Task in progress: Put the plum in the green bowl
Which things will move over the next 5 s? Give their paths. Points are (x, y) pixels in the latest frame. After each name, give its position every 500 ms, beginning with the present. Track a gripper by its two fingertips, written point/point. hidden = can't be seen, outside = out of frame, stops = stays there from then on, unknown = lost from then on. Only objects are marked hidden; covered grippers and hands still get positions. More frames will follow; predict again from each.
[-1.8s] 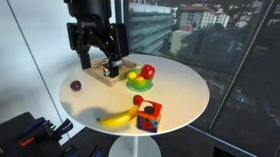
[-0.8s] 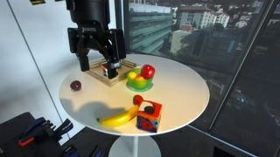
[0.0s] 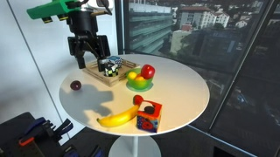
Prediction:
dark purple plum: (76, 85) (76, 85) (76, 85) (76, 85) (76, 85) (76, 85) (76, 85) (76, 86) (77, 86) (81, 80) (88, 72)
gripper: (102, 72)/(84, 69) (94, 72)/(79, 69) (93, 73)/(78, 69) (92, 75)/(77, 71) (89, 78)/(76, 74) (83, 81)/(71, 77) (83, 81)/(71, 79) (84, 84)/(73, 82) (84, 88)/(75, 86) (86, 84)/(78, 83) (94, 74)/(87, 72)

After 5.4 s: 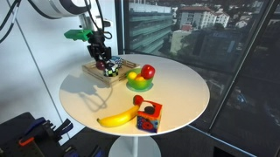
dark purple plum: (101, 65) (114, 64) (127, 64) (134, 68) (136, 71) (136, 73) (134, 74) stops
gripper: (107, 68)/(100, 66) (123, 64)/(116, 62) (133, 66)/(127, 63) (140, 70)/(134, 68) (142, 74)/(136, 71) (141, 76)/(136, 73) (141, 75)/(136, 73) (142, 74)/(134, 69) (136, 71)/(126, 67) (130, 66)/(119, 62) (117, 62)/(105, 59)

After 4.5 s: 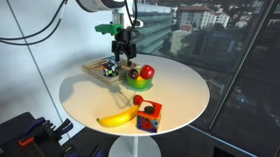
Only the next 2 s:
gripper: (129, 66)/(118, 62) (117, 62)/(104, 59) (106, 58)/(94, 55) (101, 49)/(88, 47) (100, 45)/(87, 42)

